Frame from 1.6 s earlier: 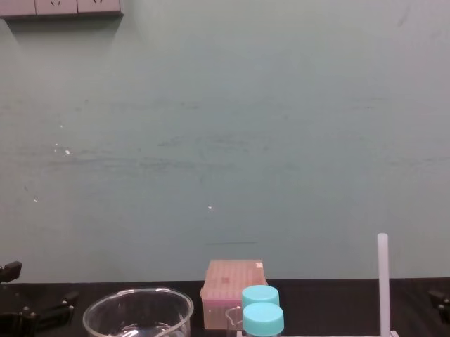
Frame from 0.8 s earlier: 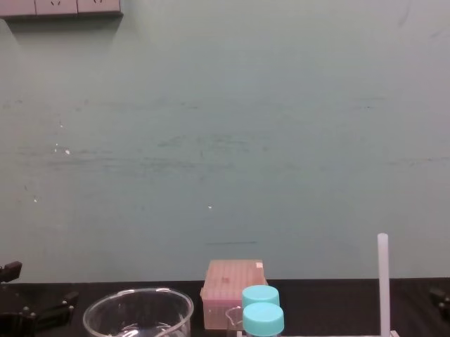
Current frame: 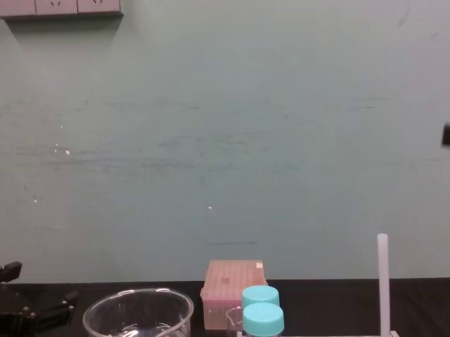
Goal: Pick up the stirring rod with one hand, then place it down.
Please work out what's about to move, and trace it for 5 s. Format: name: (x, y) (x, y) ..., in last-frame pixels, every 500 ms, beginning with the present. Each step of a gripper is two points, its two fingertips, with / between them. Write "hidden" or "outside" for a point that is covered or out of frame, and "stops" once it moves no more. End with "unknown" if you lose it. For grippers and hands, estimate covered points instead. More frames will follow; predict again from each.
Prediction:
white stirring rod: (385, 302) (385, 302) (385, 302) (385, 302) (385, 302) (385, 302) (386, 301) (391, 298) (396, 281) (400, 245) (395, 163)
right gripper: (444, 136)/(449, 133) (421, 193)/(430, 173) (397, 249)/(409, 213) (373, 305)/(389, 253) (359, 305)/(378, 258) (356, 301)/(375, 256) (358, 294)/(372, 261) (367, 284)/(371, 271) (375, 254)/(378, 248) (383, 204)/(385, 201) (384, 109)/(386, 109)

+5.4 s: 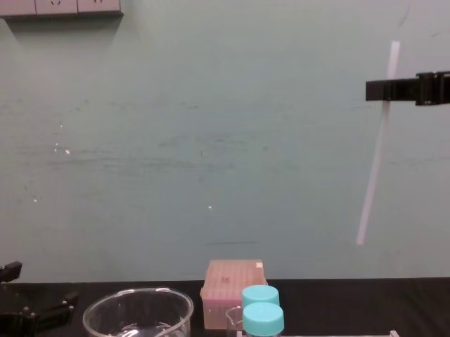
white stirring rod: (380, 143) (382, 152) (385, 161) (385, 164) (385, 163) (385, 163) (385, 163) (385, 163) (385, 163) (384, 160) (387, 169)
right gripper: (368, 91)/(370, 91) (367, 99)/(369, 99) (367, 107)/(369, 107) (366, 111)/(368, 110) (366, 110)/(368, 110) (366, 110)/(368, 110) (366, 110)/(368, 110) (366, 110)/(368, 110) (366, 110)/(368, 110) (366, 107)/(368, 107) (368, 115)/(370, 114)

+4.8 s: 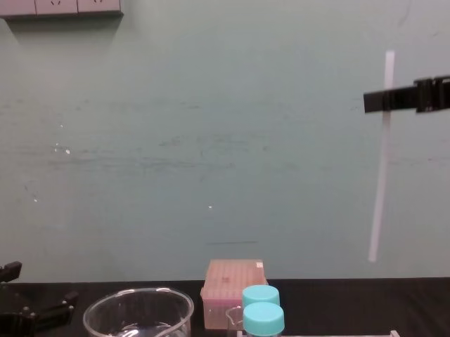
white stirring rod: (383, 157) (392, 187) (400, 217) (393, 244) (386, 272) (382, 284) (378, 290) (372, 291) (367, 293) stops
right gripper: (366, 103)/(368, 103) (372, 133)/(374, 132) (378, 163)/(381, 161) (369, 199)/(372, 196) (361, 241)/(364, 236) (357, 259)/(361, 254) (353, 267)/(359, 259) (346, 271)/(362, 254) (339, 277)/(367, 249) (342, 262)/(376, 233) (351, 219)/(395, 198)

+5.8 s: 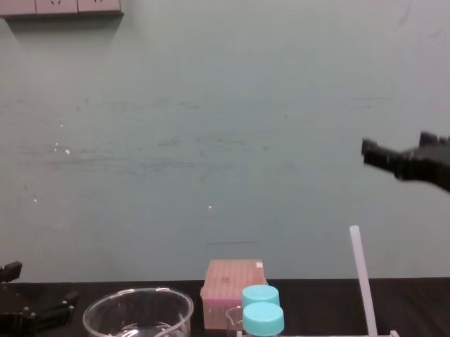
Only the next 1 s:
right gripper: (366, 150)/(424, 142) (373, 165)/(432, 156) (380, 180)/(440, 171)

